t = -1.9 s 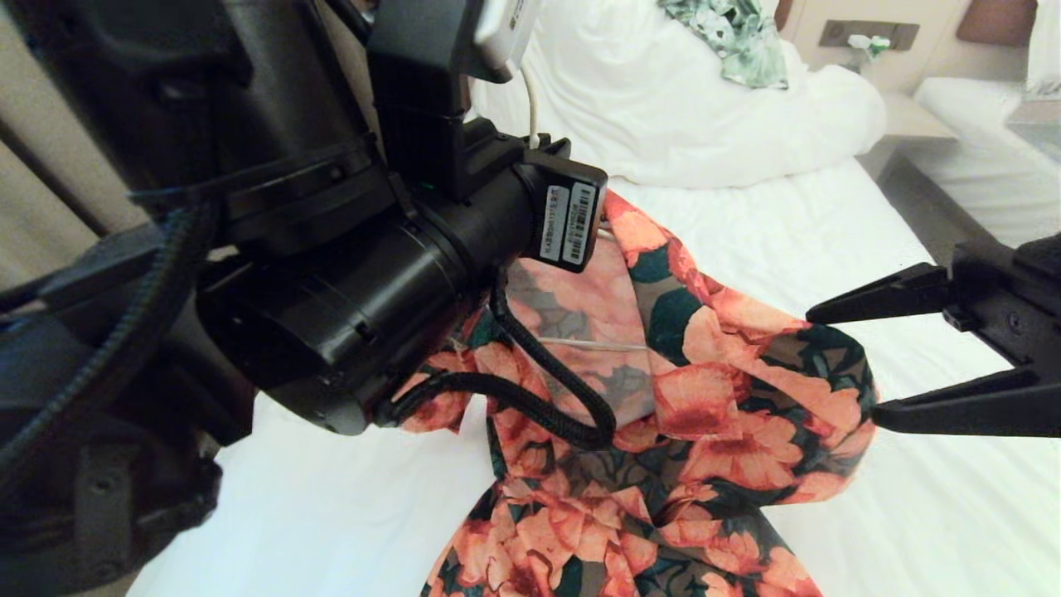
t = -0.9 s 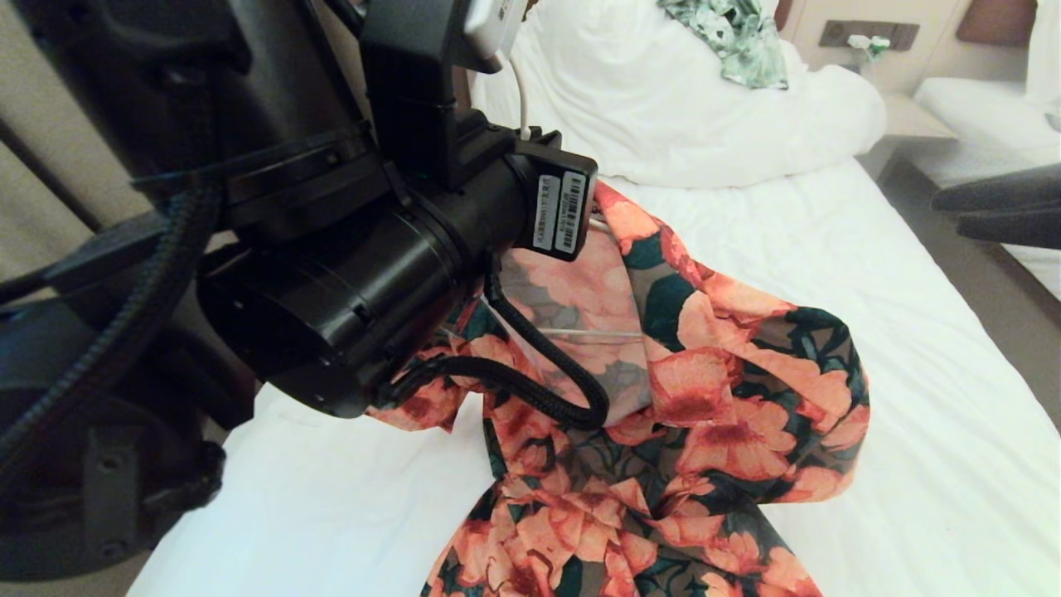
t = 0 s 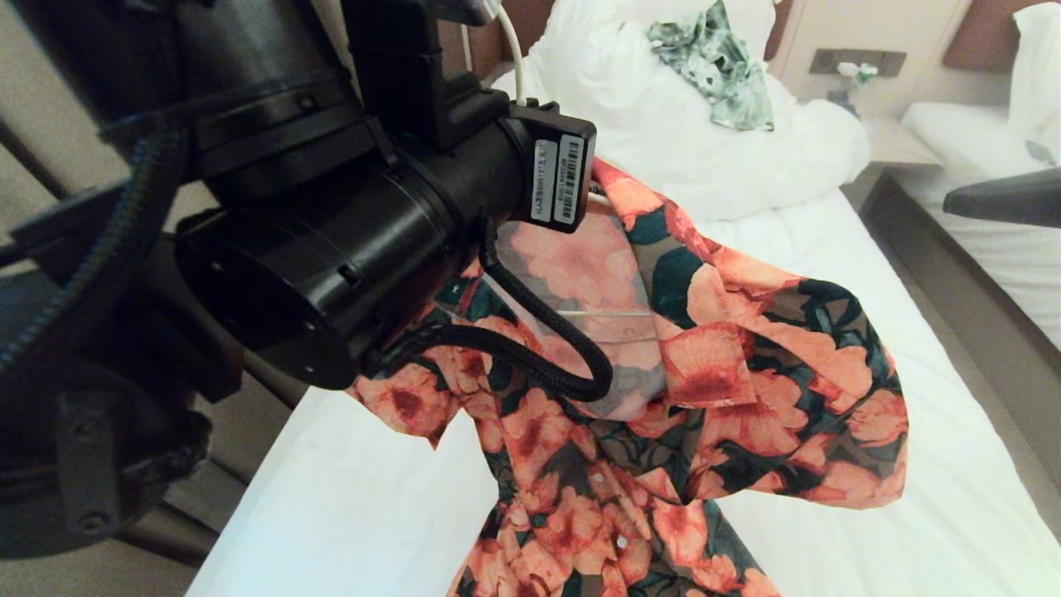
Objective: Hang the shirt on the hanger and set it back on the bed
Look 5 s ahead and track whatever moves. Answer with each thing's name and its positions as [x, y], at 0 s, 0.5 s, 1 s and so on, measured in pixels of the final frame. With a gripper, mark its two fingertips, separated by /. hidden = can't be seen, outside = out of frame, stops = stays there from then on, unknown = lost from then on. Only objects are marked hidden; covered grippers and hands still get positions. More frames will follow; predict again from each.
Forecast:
orange floral shirt: [627, 395] [621, 370] [615, 347] [614, 345] [614, 348] [613, 341] [612, 328] [613, 324] [618, 318] [620, 312] [615, 303]
cream wire hanger: [574, 259] [573, 224] [571, 210] [576, 217] [579, 224] [575, 213] [570, 195] [569, 188] [564, 176] [558, 166] [553, 157]
robot's left gripper: [543, 112]/[552, 114] [540, 62]/[549, 65] [539, 45]/[549, 47] [541, 59]/[550, 61] [550, 77]/[559, 79] [544, 57]/[553, 59] [536, 35]/[545, 37] [534, 23]/[543, 24] [522, 12]/[531, 14] [510, 4]/[519, 6] outside
robot's right gripper: [942, 203]/[941, 202] [955, 189]/[954, 188] [970, 128]/[969, 128] [922, 206]/[922, 206] [922, 286]/[923, 260] [898, 344]/[901, 287] [876, 345]/[879, 307] [871, 331]/[871, 330] [891, 327]/[892, 326] [910, 327]/[910, 326] [925, 327]/[925, 327]

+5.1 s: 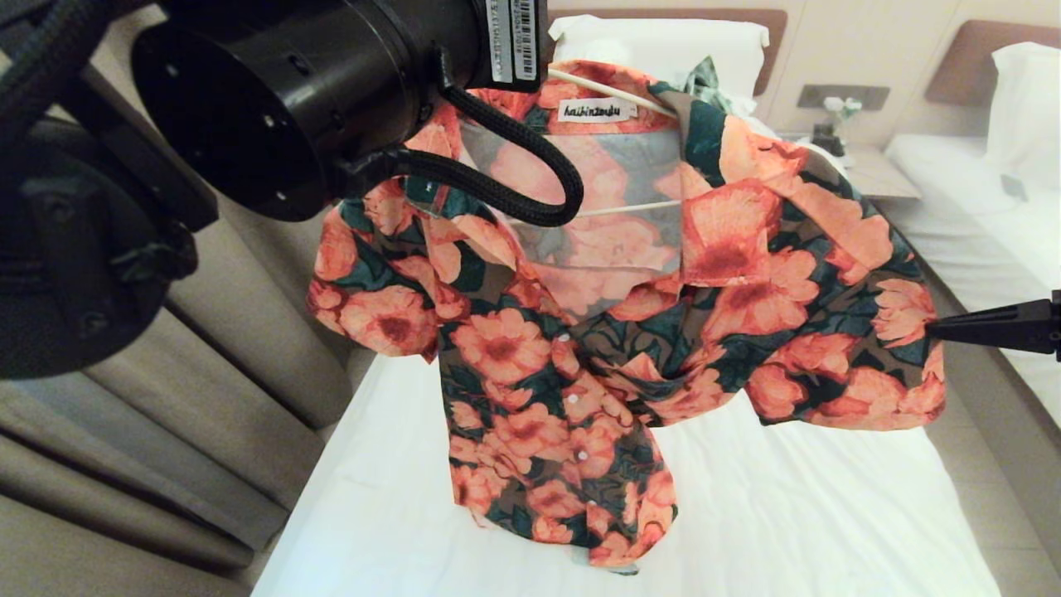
orange floral shirt: [613, 302] [597, 290] [595, 308] [593, 318] [592, 320] [574, 310] [560, 305] [563, 303] [572, 301] [583, 302] [584, 301]
cream wire hanger: [552, 156] [556, 142] [570, 176] [574, 190] [577, 194] [556, 180] [542, 172] [545, 168] [560, 168] [572, 168] [578, 168]
robot's left gripper: outside outside [523, 20]/[531, 22] [539, 54]/[548, 56] [540, 49]/[548, 51] [511, 27]/[519, 29] [504, 32]/[512, 34] [503, 25]/[511, 26] [513, 21]/[522, 23] [530, 20]/[539, 22] [543, 20]/[552, 22]
robot's right gripper: [925, 329]/[926, 328] [926, 343]/[927, 342] [959, 316]/[960, 315] [1009, 233]/[1009, 232] [975, 242]/[975, 241] [963, 285]/[963, 285] [955, 277]/[955, 277] [984, 125]/[984, 126] [925, 130]/[924, 131] [876, 139]/[858, 157] [841, 183]/[829, 197]

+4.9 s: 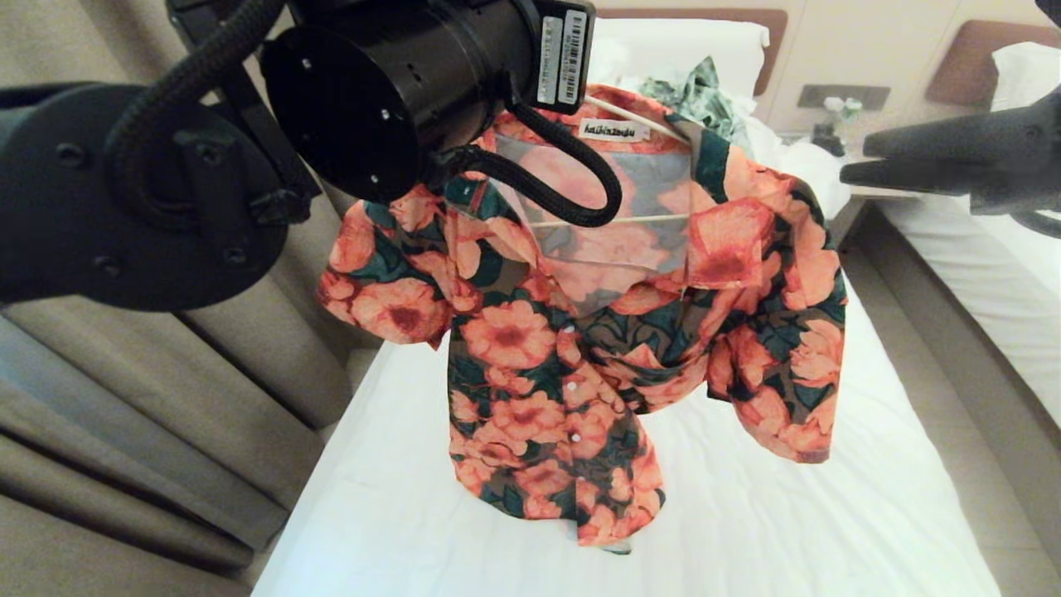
orange floral shirt: [584, 302] [587, 300] [589, 298] [592, 294] [590, 297] [588, 302] [581, 320] [581, 306] [545, 327] [510, 347] [506, 405]
cream wire hanger: [577, 169] [580, 165] [576, 159] [573, 150] [567, 160] [559, 173] [525, 210] [511, 204] [521, 200] [530, 196] [573, 258]
robot's left gripper: [541, 23]/[549, 25] [547, 21]/[555, 23] [544, 15]/[552, 17] [542, 3]/[550, 4] outside [525, 38]/[533, 40] [498, 92]/[505, 94] [471, 86]/[479, 88] [464, 60]/[472, 62] [487, 73]/[495, 74] [548, 122]/[555, 123]
robot's right gripper: [856, 149]/[837, 175] [793, 209]/[791, 209] [738, 214]/[754, 205] [686, 226]/[720, 212] [682, 226]/[701, 219] [709, 219]/[710, 219] [771, 197]/[771, 197] [809, 189]/[809, 189] [785, 223]/[786, 223] [758, 249]/[777, 247] [810, 269]/[837, 265]

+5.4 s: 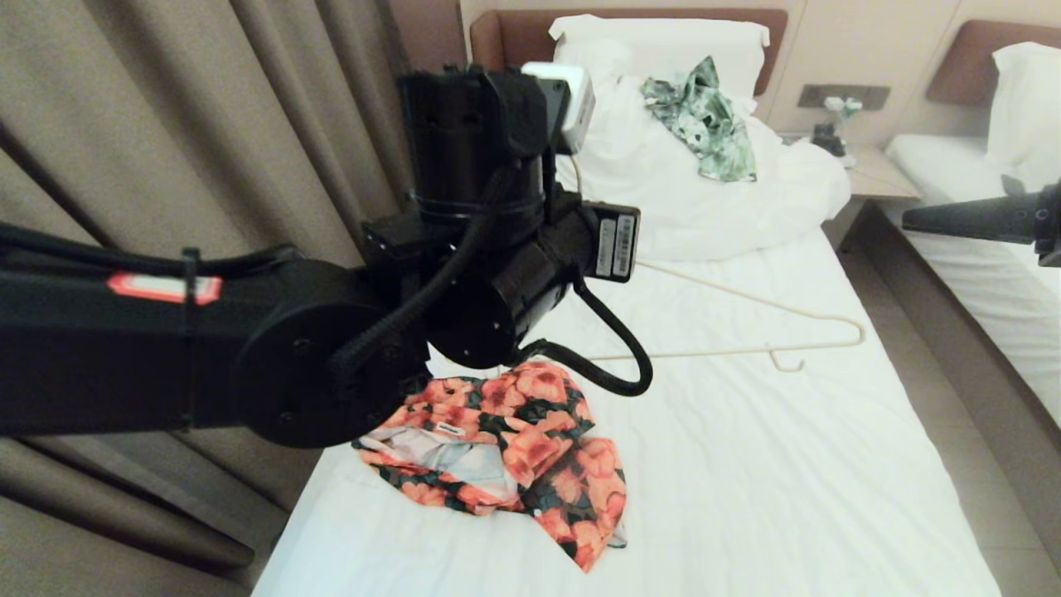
cream wire hanger: [610, 312] [571, 411] [532, 454] [514, 451] stops
robot's left gripper: [592, 210]/[599, 211] [562, 335]/[567, 337] [535, 389]/[539, 391] [531, 393]/[534, 395] [509, 391]/[539, 407] [496, 390]/[524, 404] [396, 332]/[397, 332] [93, 228]/[96, 228] outside outside outside
robot's right gripper: [900, 222]/[900, 222] [938, 196]/[938, 197] [941, 195]/[941, 195] [940, 196]/[941, 197] [938, 198]/[938, 199] [932, 206]/[932, 207] [920, 274]/[920, 274] outside outside outside outside

